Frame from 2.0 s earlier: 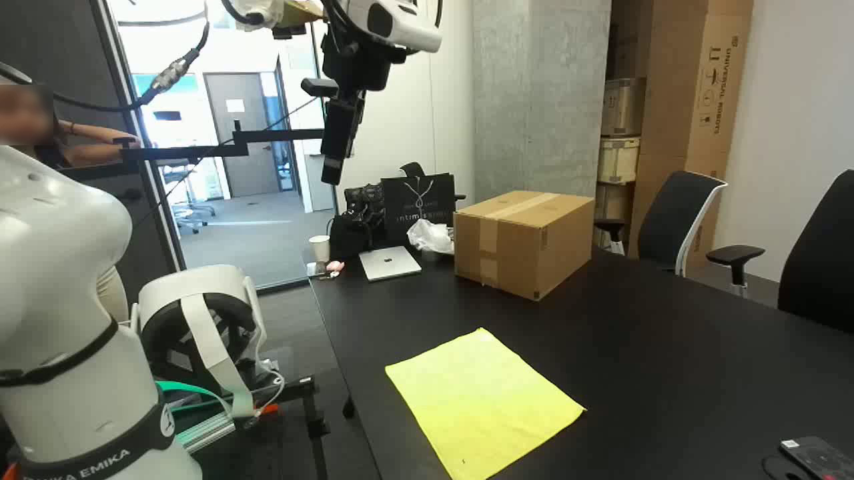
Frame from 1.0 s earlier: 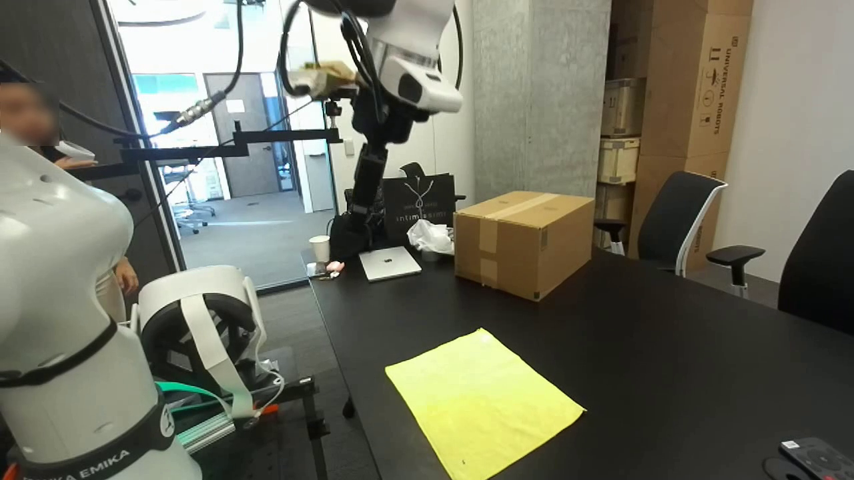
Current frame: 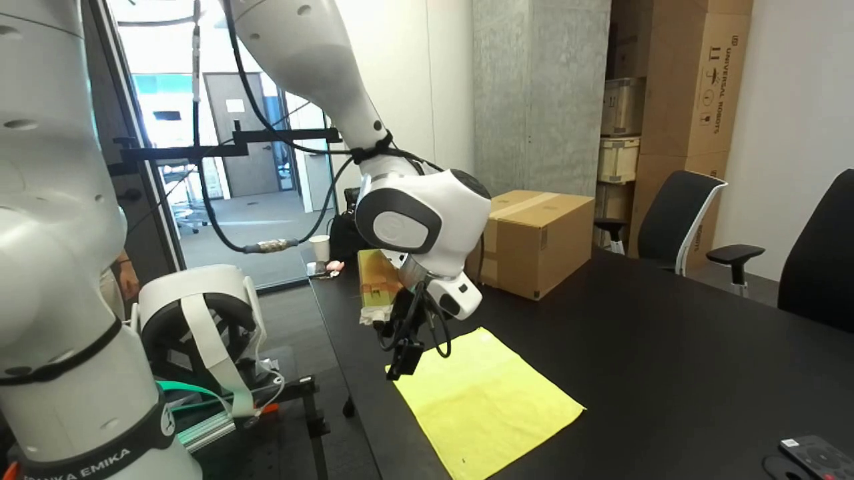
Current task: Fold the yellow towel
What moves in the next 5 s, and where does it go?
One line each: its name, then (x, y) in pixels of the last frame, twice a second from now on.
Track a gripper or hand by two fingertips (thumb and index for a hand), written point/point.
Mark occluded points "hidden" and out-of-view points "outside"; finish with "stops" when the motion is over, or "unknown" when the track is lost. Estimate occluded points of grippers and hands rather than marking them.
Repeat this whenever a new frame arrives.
gripper: (392, 378)/(386, 339) (413, 403)/(407, 365) (420, 428)/(414, 388) (434, 447)/(423, 405) (448, 459)/(434, 417) outside/(460, 436) outside/(470, 448) outside/(470, 448) outside/(468, 446) (469, 467)/(464, 450) (464, 444)/(463, 443)

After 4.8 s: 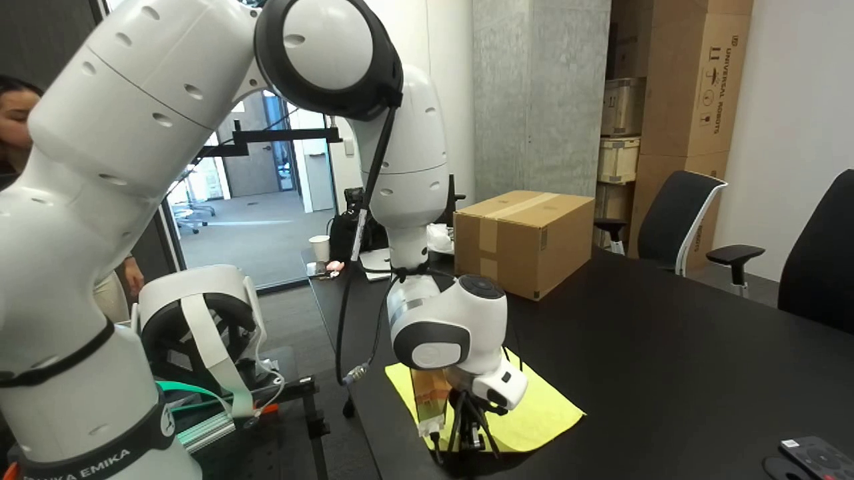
yellow towel: (484, 396) (487, 392) (489, 389) (495, 386) stops
human hand on the left: outside outside (135, 254)/(143, 259) (155, 258)/(166, 263) (164, 252)/(176, 256) outside outside outside outside (140, 232)/(149, 236) (141, 232)/(151, 236)
human hand on the right: (132, 285)/(137, 295) (139, 281)/(145, 290) (144, 277)/(152, 285) stops
gripper: (464, 452)/(464, 450) (468, 426)/(468, 425) (495, 409)/(495, 407) (529, 396)/(528, 394) (542, 385)/(541, 381) (571, 372)/(564, 349) (520, 383)/(514, 350) (447, 375)/(442, 347) (419, 380)/(413, 353) (426, 392)/(418, 363) (429, 402)/(418, 374)

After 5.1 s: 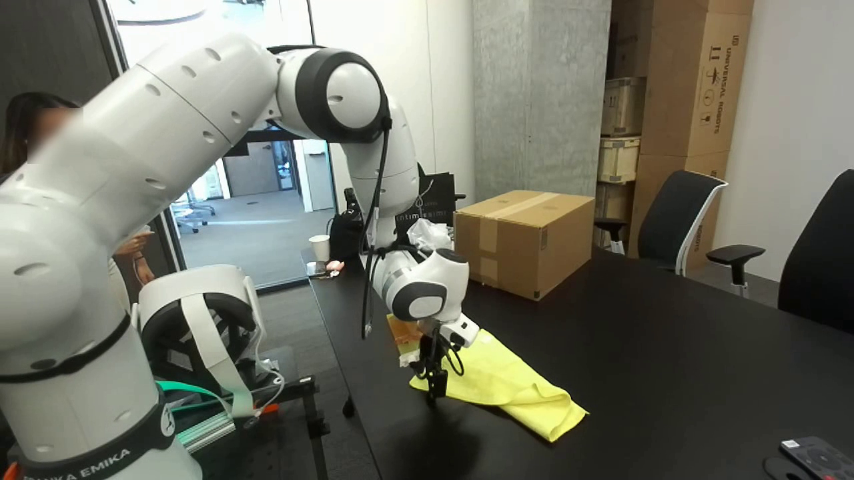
yellow towel: (496, 383) (496, 383) (496, 383) (501, 383) (506, 382) (510, 381) (511, 381) (511, 378) (510, 372) stops
human hand on the left: (141, 232)/(151, 236) (146, 228)/(156, 233) (149, 229)/(161, 235) (147, 223)/(159, 227) (159, 206)/(170, 211) (179, 208)/(190, 212) (197, 213)/(208, 217) (210, 209)/(220, 214) (216, 201)/(226, 205) outside outside
gripper: (431, 402)/(419, 374) (434, 399)/(422, 373) (435, 394)/(421, 370) (436, 384)/(430, 374) (436, 374)/(436, 373) (451, 350)/(450, 349) (466, 332)/(465, 331) (468, 333)/(466, 332) (473, 320)/(470, 319) (480, 287)/(464, 283) (486, 293)/(464, 284)

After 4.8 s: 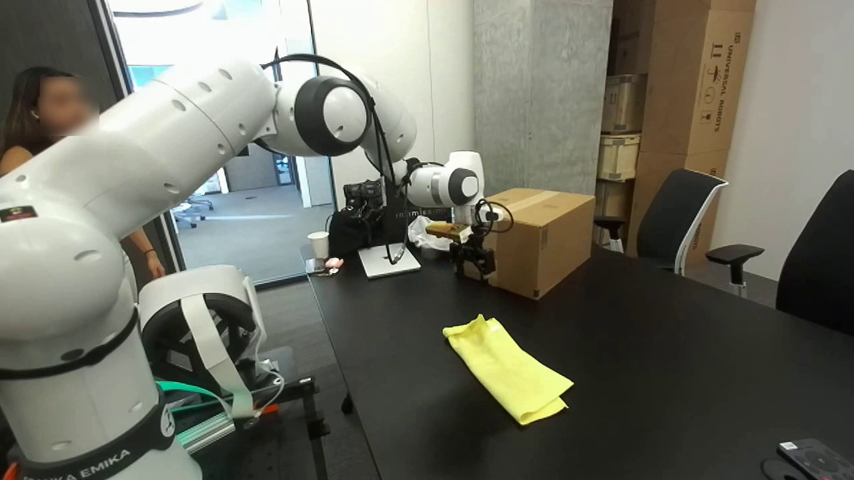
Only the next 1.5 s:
gripper: (486, 286)/(464, 280) (470, 297)/(452, 284) (431, 294)/(422, 273) (405, 301)/(393, 274)

